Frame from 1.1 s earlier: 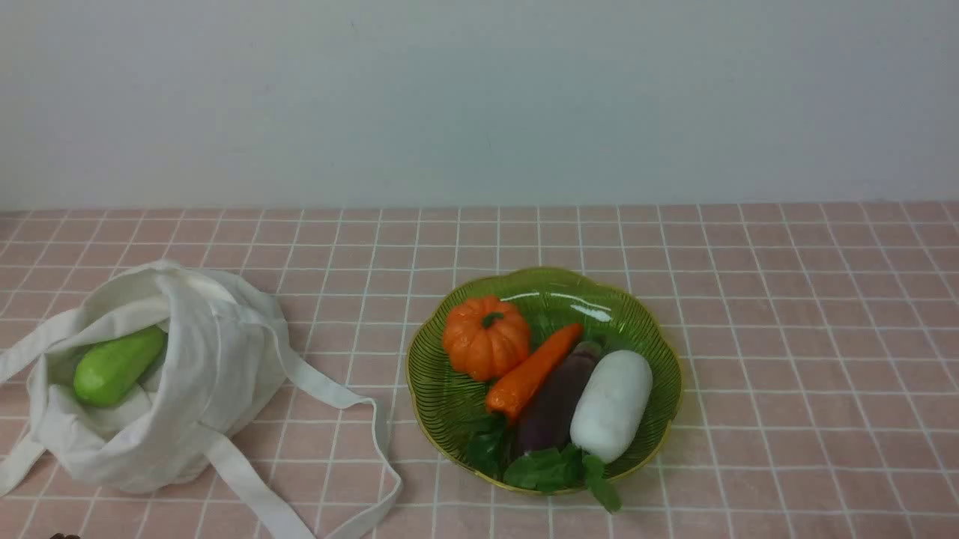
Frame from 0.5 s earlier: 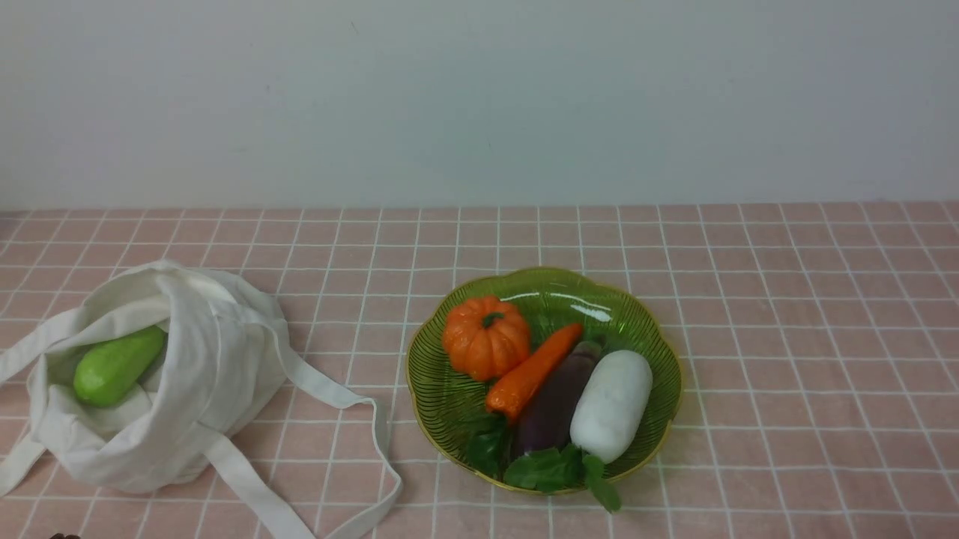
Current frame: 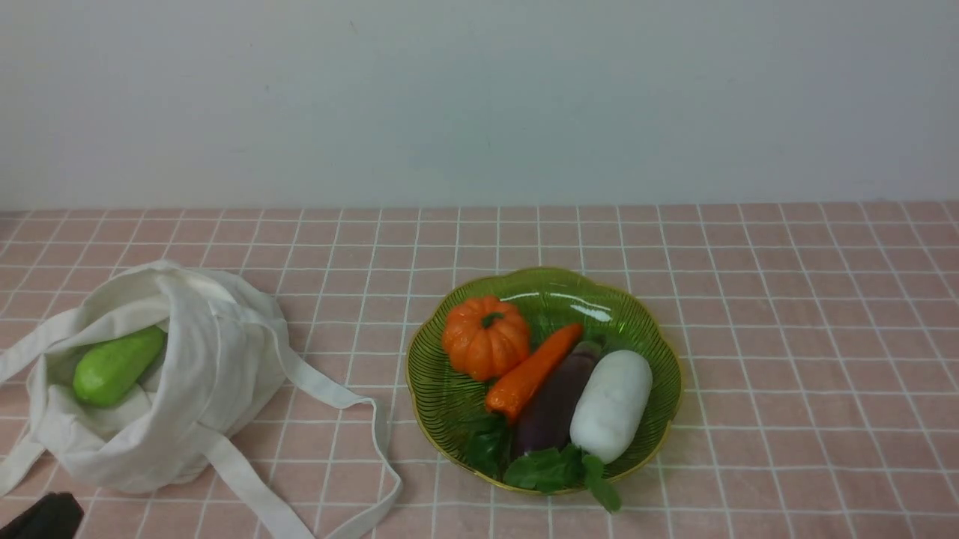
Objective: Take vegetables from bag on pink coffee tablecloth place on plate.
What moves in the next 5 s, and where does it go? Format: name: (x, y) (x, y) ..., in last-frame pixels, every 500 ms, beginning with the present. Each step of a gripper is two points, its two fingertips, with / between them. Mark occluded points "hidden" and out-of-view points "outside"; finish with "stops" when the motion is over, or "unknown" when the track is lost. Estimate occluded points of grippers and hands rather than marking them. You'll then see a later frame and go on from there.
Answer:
green gourd: (117, 367) (117, 367) (117, 367) (117, 367) (117, 367) (117, 369) (95, 377) (60, 390) (153, 317) (435, 315) (540, 348)
robot's left gripper: (70, 517)/(70, 517) outside (79, 385)/(80, 385) (35, 369)/(40, 369) (57, 358)/(113, 365) (82, 355)/(143, 367) (85, 368)/(136, 379) (32, 392)/(82, 395) (43, 354)/(100, 356) (459, 330)/(499, 352) (511, 361)/(555, 387)

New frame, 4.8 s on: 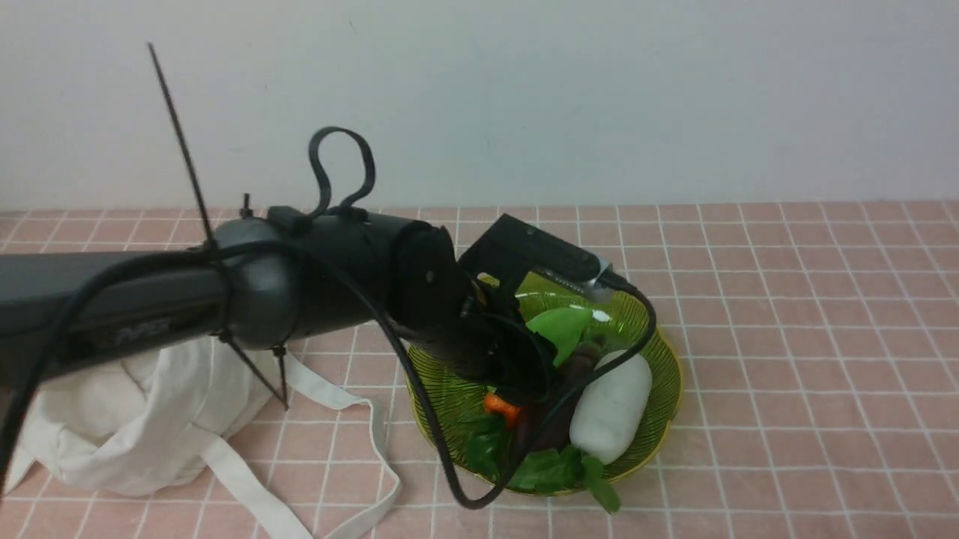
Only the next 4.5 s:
robot's left gripper: (510, 362)/(546, 383) (505, 324)/(560, 351) (397, 93)/(397, 93) (215, 255)/(215, 255) (43, 339)/(43, 339) outside outside stops

